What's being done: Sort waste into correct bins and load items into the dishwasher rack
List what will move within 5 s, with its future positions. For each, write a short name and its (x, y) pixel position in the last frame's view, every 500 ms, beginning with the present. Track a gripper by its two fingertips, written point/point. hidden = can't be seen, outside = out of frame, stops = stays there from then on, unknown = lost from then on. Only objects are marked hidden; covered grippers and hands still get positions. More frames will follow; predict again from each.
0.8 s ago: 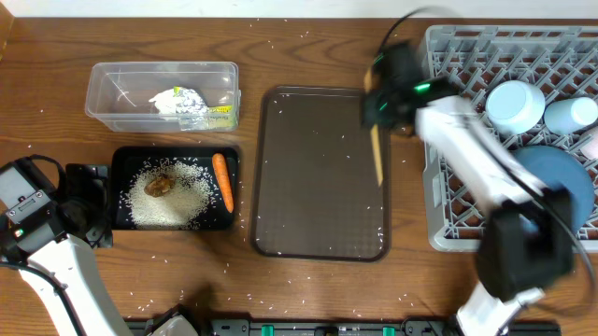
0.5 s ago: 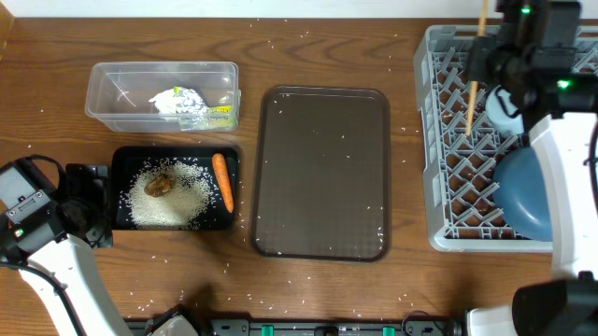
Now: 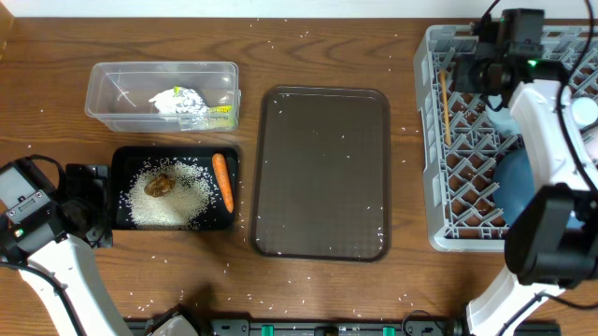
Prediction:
robot's right gripper: (452, 74)/(460, 75) (440, 91)/(465, 96) (440, 145)/(470, 151) (411, 222)/(459, 216) (413, 236)/(460, 231) (413, 239)/(460, 234) (386, 212)/(428, 181) (390, 207)/(437, 178) (424, 193)/(473, 185) (433, 192)/(484, 188) (434, 193)/(484, 188)

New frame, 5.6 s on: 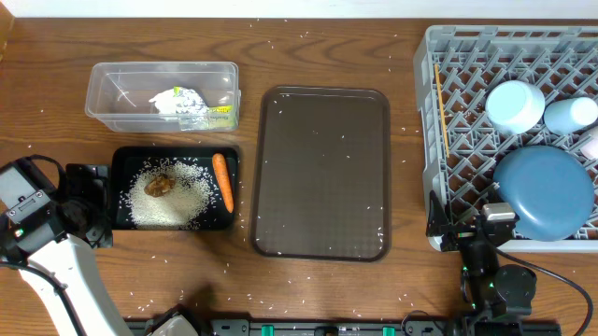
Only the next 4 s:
robot's left gripper: (106, 221)/(104, 173) (115, 208)/(121, 159) (134, 211)/(160, 172) (162, 184)/(199, 166) (169, 198)/(209, 187) (162, 195)/(205, 187) stops

